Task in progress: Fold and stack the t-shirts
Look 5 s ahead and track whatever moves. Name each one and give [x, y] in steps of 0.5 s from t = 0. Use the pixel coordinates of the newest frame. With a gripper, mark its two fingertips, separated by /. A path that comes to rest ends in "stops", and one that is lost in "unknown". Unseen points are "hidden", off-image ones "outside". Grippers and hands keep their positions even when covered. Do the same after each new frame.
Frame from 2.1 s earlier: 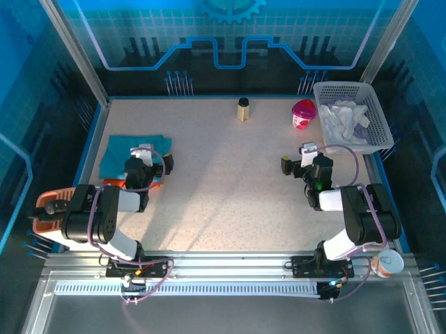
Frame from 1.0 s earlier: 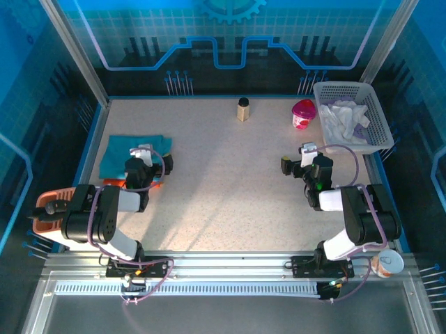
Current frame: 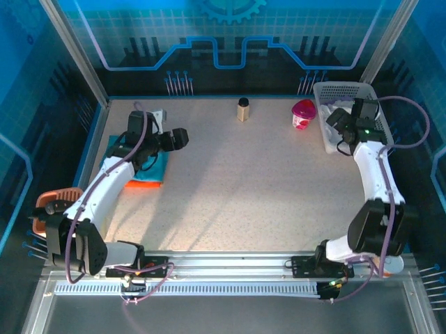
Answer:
white t-shirt: [344, 122] [343, 122] [342, 122] [342, 123] [346, 124] [335, 137] [314, 156] [268, 189] [244, 206] [241, 210] [241, 210]
robot's left gripper: [166, 139]/[185, 136] [179, 159]/[197, 157] [181, 166]/[198, 163] [182, 169]/[199, 166] [187, 168]/[204, 165] [190, 163]/[207, 160] [190, 153]/[206, 151] [192, 151]/[204, 148] [187, 164]/[202, 161] [191, 206]/[205, 201] [202, 201]/[213, 196]
robot's right gripper: [337, 119]/[355, 135] [331, 124]/[341, 138] [325, 119]/[330, 130] [328, 125]/[328, 125] [347, 119]/[347, 119] [334, 122]/[334, 122] [296, 148]/[296, 148] [238, 179]/[238, 179] [220, 180]/[243, 168] [279, 176]/[299, 180] [265, 182]/[283, 187]

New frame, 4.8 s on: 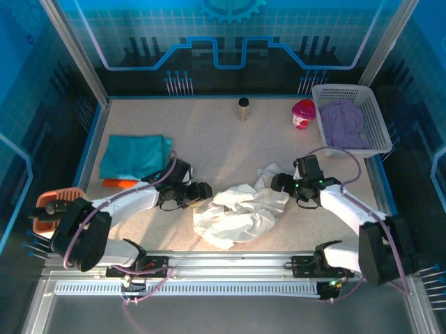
white t-shirt: [241, 210] [241, 210] [241, 210] [238, 209] [252, 190] [260, 177] [262, 164] [261, 163] [261, 175] [259, 174] [256, 173]
robot's left gripper: [198, 201]/[211, 196] [208, 189]/[217, 185] [207, 191]/[216, 188] [204, 192]/[214, 190] [203, 203]/[214, 201] [224, 191]/[231, 189] [220, 147]/[221, 147] [201, 130]/[203, 130] [195, 146]/[207, 145] [234, 176]/[246, 173] [244, 173]/[255, 171]
robot's right gripper: [275, 184]/[292, 191] [263, 180]/[282, 183] [274, 199]/[286, 201] [276, 178]/[276, 178] [278, 137]/[278, 137] [286, 133]/[286, 133] [312, 144]/[312, 144] [322, 157]/[322, 157] [288, 152]/[288, 152] [259, 143]/[259, 143] [252, 136]/[252, 136]

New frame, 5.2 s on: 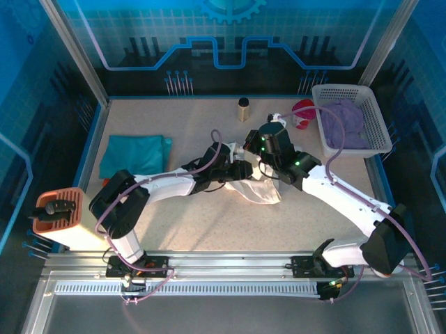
white t-shirt: [255, 173] [246, 165] [235, 157] [225, 148] [225, 148] [225, 148] [225, 148] [232, 153] [240, 162] [240, 169] [240, 171]
robot's left gripper: [245, 170]/[252, 169] [236, 153]/[237, 153] [196, 101]/[196, 101] [187, 114]/[202, 115] [210, 172]/[223, 172] [211, 173]/[223, 173] [218, 170]/[221, 170] [207, 162]/[207, 162] [189, 142]/[190, 142] [185, 127]/[192, 126] [181, 149]/[194, 147]
robot's right gripper: [251, 135]/[251, 135] [248, 134]/[250, 135] [252, 140]/[271, 145] [270, 177]/[290, 181] [277, 173]/[292, 180] [271, 164]/[282, 170] [272, 163]/[278, 166] [280, 159]/[280, 159] [311, 153]/[311, 153] [301, 146]/[301, 146] [282, 147]/[304, 155]

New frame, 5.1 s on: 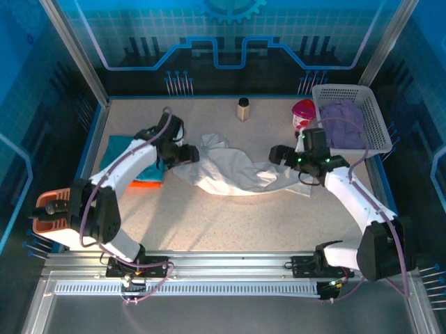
white t-shirt: [240, 171] [241, 171] [243, 169] [246, 165] [250, 165] [250, 165] [250, 165] [246, 165] [245, 168] stops
robot's left gripper: [182, 162]/[195, 159] [178, 180]/[192, 176] [169, 187]/[182, 182] [175, 189]/[187, 184] [206, 187]/[219, 183] [220, 183]/[230, 179] [223, 177]/[223, 177] [204, 151]/[204, 151] [198, 138]/[200, 138] [195, 160]/[207, 158] [212, 177]/[220, 175]
robot's right gripper: [273, 155]/[294, 161] [225, 185]/[241, 175] [217, 185]/[222, 180] [242, 148]/[242, 148] [246, 153]/[260, 158] [251, 167]/[267, 168] [249, 183]/[260, 182] [253, 179]/[253, 179] [260, 180]/[260, 180] [263, 180]/[274, 181] [262, 180]/[277, 180]

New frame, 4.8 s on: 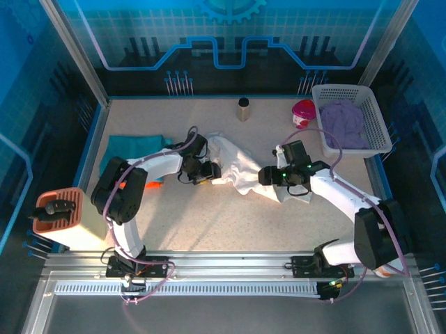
white t-shirt: [247, 170] [247, 170] [245, 170] [233, 181] [229, 189] [229, 189] [229, 189] [229, 189] [231, 187] [237, 183] [243, 169]
robot's left gripper: [207, 181]/[218, 177] [217, 172]/[217, 172] [206, 172]/[206, 172] [193, 221]/[193, 221] [182, 208]/[194, 206] [188, 186]/[199, 184] [176, 211]/[188, 208] [171, 239]/[184, 234] [181, 231]/[184, 230] [184, 196]/[185, 196] [183, 126]/[184, 126]
robot's right gripper: [261, 178]/[276, 178] [264, 181]/[278, 182] [264, 182]/[279, 183] [284, 180]/[300, 185] [310, 189]/[322, 198] [309, 193]/[316, 200] [307, 186]/[315, 192] [305, 181]/[315, 189] [305, 184]/[308, 187] [310, 171]/[310, 171] [319, 129]/[319, 129]

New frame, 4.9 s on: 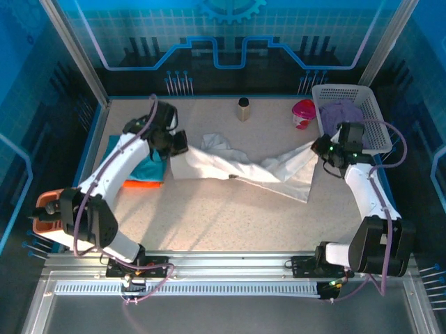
white t-shirt: [244, 168] [241, 173] [238, 177] [239, 179] [240, 180] [240, 180] [240, 180] [240, 180] [239, 178] [237, 173] [236, 172]
robot's left gripper: [184, 151]/[184, 151] [177, 116]/[177, 115] [167, 170]/[168, 169] [170, 173]/[171, 172] [174, 175]/[174, 175] [175, 174]/[176, 174] [176, 174]/[176, 174] [176, 174]/[176, 174] [176, 174]/[176, 174] [174, 171]/[175, 171] [168, 172]/[168, 172]
robot's right gripper: [315, 145]/[315, 145] [324, 121]/[324, 121] [305, 196]/[305, 196] [294, 180]/[302, 188] [298, 188]/[307, 196] [294, 213]/[302, 220] [298, 215]/[303, 219] [299, 206]/[305, 211] [302, 204]/[302, 204] [309, 183]/[309, 183] [315, 182]/[315, 182]

